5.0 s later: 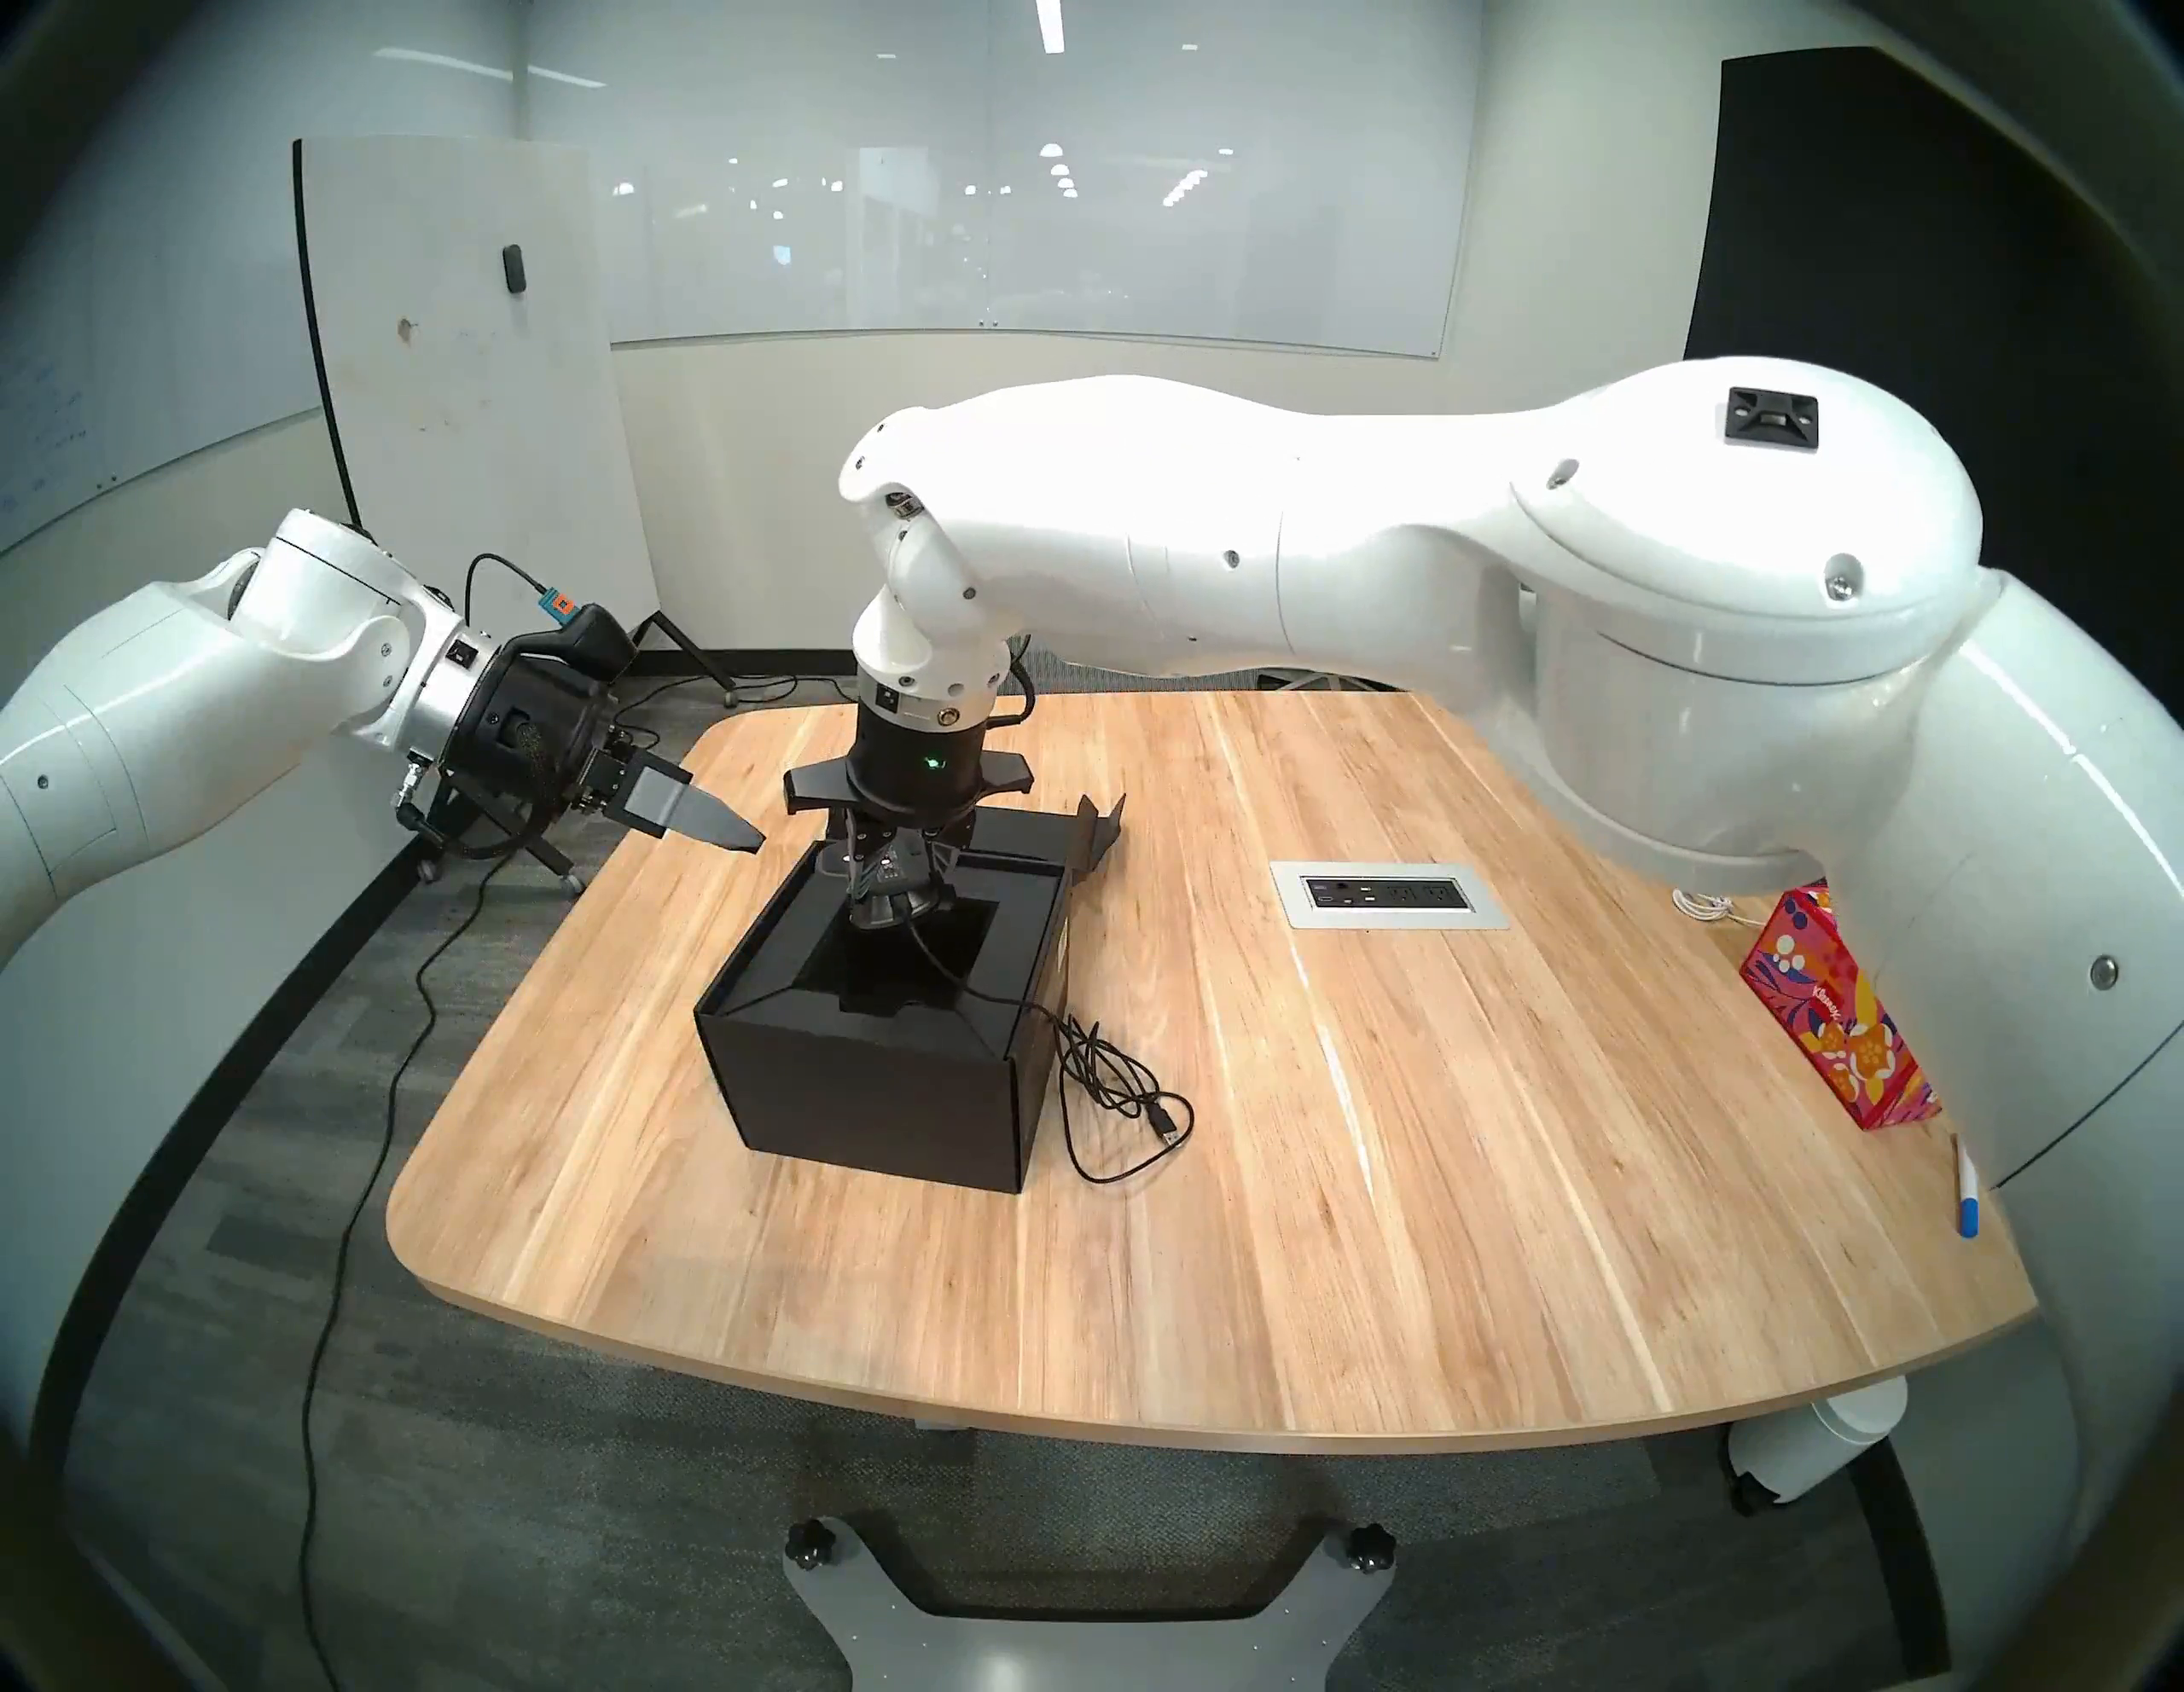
black wired mouse: (894, 877) (887, 903) (874, 911) (876, 924) (887, 989) stops
coiled black mouse cable: (1106, 1075) (1110, 1093) (1113, 1098) (1113, 1106) (1116, 1146) stops
robot's right gripper: (917, 884)/(878, 889) (912, 912)/(872, 915) (896, 927)/(856, 926) (905, 926)/(849, 924) (934, 926)/(821, 920) (938, 923)/(824, 920) (979, 937)/(863, 943) (1051, 954)/(931, 967) (1102, 983)/(973, 983) (1087, 1035)/(954, 1016) (1082, 1076)/(949, 1048)

